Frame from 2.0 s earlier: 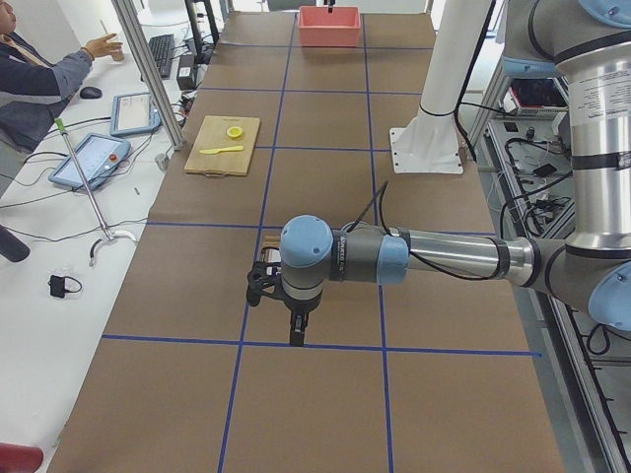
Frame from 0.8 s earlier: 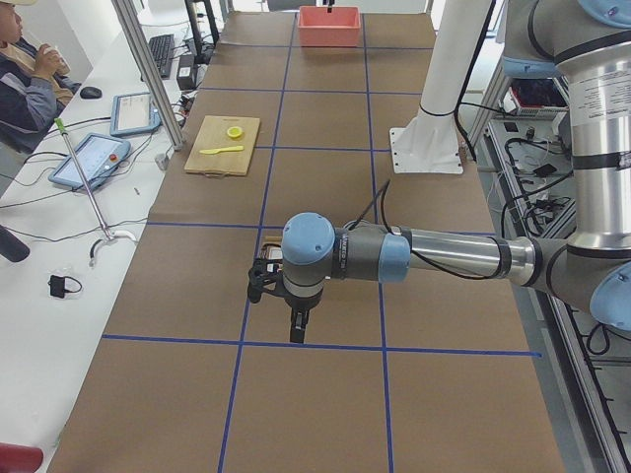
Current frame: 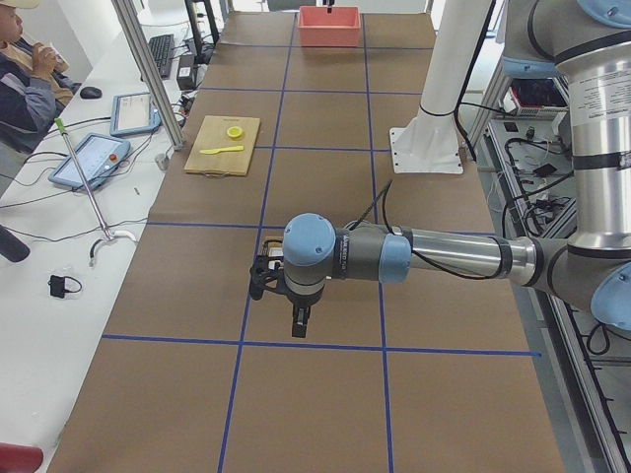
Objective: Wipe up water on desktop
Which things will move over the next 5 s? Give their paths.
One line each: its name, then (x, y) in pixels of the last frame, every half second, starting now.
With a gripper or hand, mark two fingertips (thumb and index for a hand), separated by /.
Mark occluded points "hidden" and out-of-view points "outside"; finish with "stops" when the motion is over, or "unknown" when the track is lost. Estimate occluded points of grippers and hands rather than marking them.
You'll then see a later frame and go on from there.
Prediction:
plastic cup with straw: (56, 61) (58, 60) (58, 61) (60, 61) (64, 60) (77, 56) (99, 46) (110, 41) stops
human hand on the left: (40, 44)/(52, 48) (41, 45)/(53, 48) (42, 46)/(54, 49) (45, 46)/(56, 48) (54, 46)/(62, 44) (70, 43)/(74, 39) (93, 39)/(92, 33) (100, 46)/(97, 40) (90, 64)/(91, 61) (81, 81)/(84, 83) (75, 92)/(80, 96)
robot's left gripper: (299, 328)/(305, 292) (299, 327)/(305, 292) (302, 317)/(307, 281) (300, 295)/(305, 262) (298, 272)/(303, 242) (296, 267)/(301, 240) (298, 254)/(301, 230) (300, 254)/(302, 234) (300, 253)/(302, 238) stops

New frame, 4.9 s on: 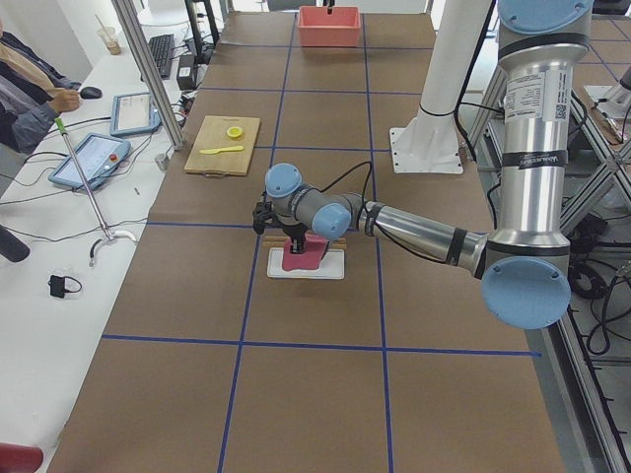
red cloth: (305, 252) (304, 250) (303, 247) (300, 224) (295, 177) (296, 143) (298, 114) (300, 89) (301, 82) stops
robot's left gripper: (301, 253)/(303, 240) (302, 246)/(302, 245) (302, 238)/(302, 237) (300, 222)/(300, 222) (287, 170)/(287, 169) (297, 116)/(297, 115) (297, 91)/(296, 90) (296, 77)/(296, 76) (296, 72)/(296, 71) stops
robot's right gripper: (332, 15)/(327, 8) (332, 15)/(327, 8) (332, 15)/(327, 8) (332, 16)/(327, 8) (328, 19)/(320, 12) (323, 22)/(313, 16) (320, 32)/(307, 29) (315, 49)/(301, 47) (324, 70)/(308, 67) stops

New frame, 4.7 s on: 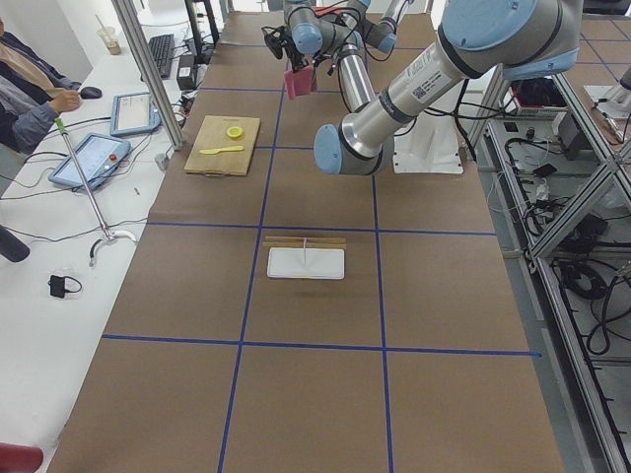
red cloth: (300, 82) (305, 81) (309, 81) (309, 80) (311, 79) (311, 75) (305, 55) (300, 35) (301, 17) (311, 5) (323, 9)
robot's left gripper: (296, 72)/(296, 71) (301, 72)/(300, 72) (305, 71)/(304, 70) (305, 70)/(305, 69) (305, 69)/(304, 68) (307, 70)/(298, 58) (291, 81)/(279, 60) (273, 113)/(263, 90) (263, 152)/(256, 128) (256, 190)/(251, 164) (262, 217)/(259, 190)
robot's right gripper: (328, 75)/(313, 71) (325, 73)/(311, 69) (324, 73)/(311, 69) (322, 73)/(314, 71) (318, 72)/(317, 72) (320, 68)/(319, 68) (320, 62)/(319, 61) (307, 44)/(307, 43) (304, 7)/(304, 7) outside (335, 6)/(335, 5)

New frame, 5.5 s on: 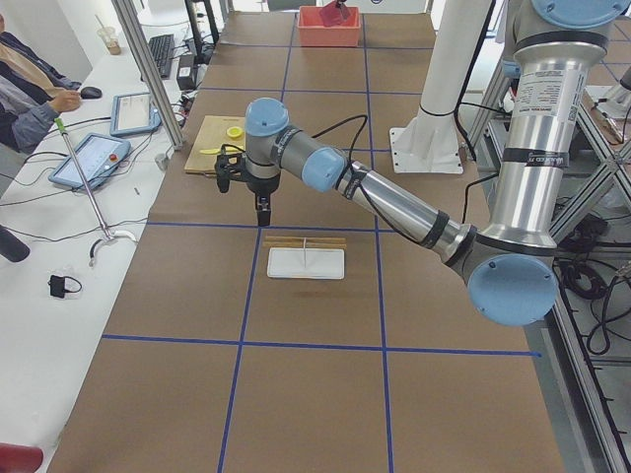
red cloth: (334, 14) (331, 13) (329, 13) (326, 13) (316, 15) (305, 18) (315, 49) (328, 83) (337, 107) (338, 112) (335, 104)
robot's left gripper: (262, 225)/(260, 197) (262, 225)/(260, 197) (262, 223)/(260, 195) (263, 221)/(262, 192) (264, 228)/(264, 199) (257, 257)/(261, 227) (256, 268)/(261, 236) (255, 266)/(259, 234) stops
robot's right gripper: (339, 8)/(339, 8) (338, 9)/(338, 9) (337, 9)/(336, 8) outside outside (307, 25)/(307, 25) (320, 62)/(320, 62) (331, 86)/(331, 86) (341, 105)/(341, 105) (339, 101)/(338, 100) (335, 80)/(335, 79)

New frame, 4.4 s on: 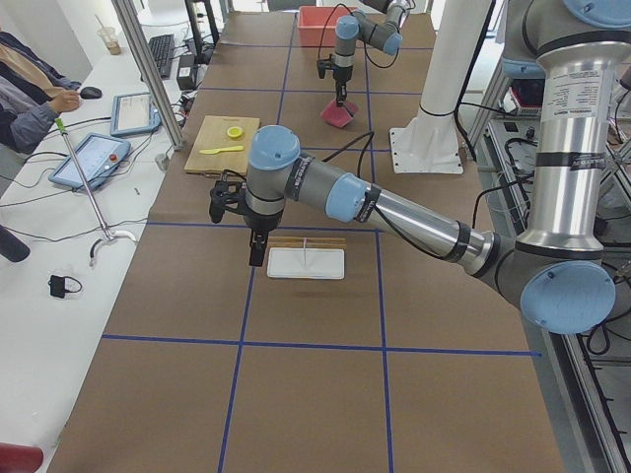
red cloth: (339, 113) (336, 106) (332, 98) (333, 104) (335, 108) (336, 111) (335, 82) (334, 51) (333, 19) (336, 16) (340, 20)
human hand on the left: (76, 92)/(81, 96) (76, 92)/(81, 96) (76, 92)/(81, 96) (75, 91)/(80, 96) (71, 90)/(77, 95) (66, 89)/(73, 95) (51, 79)/(56, 80) (34, 68)/(38, 64) (17, 57)/(19, 48) (24, 65)/(25, 56) (38, 78)/(37, 70)
robot's left gripper: (255, 263)/(259, 232) (254, 262)/(259, 230) (255, 262)/(259, 230) (255, 269)/(260, 237) (251, 300)/(263, 269) (253, 306)/(266, 276) (250, 303)/(264, 272) stops
robot's right gripper: (340, 105)/(339, 104) (336, 84)/(336, 83) (333, 78)/(332, 77) (338, 106)/(338, 106) (343, 123)/(343, 122) (337, 111)/(337, 110) (336, 84)/(335, 83) (331, 48)/(331, 48) (334, 8)/(333, 7) outside outside

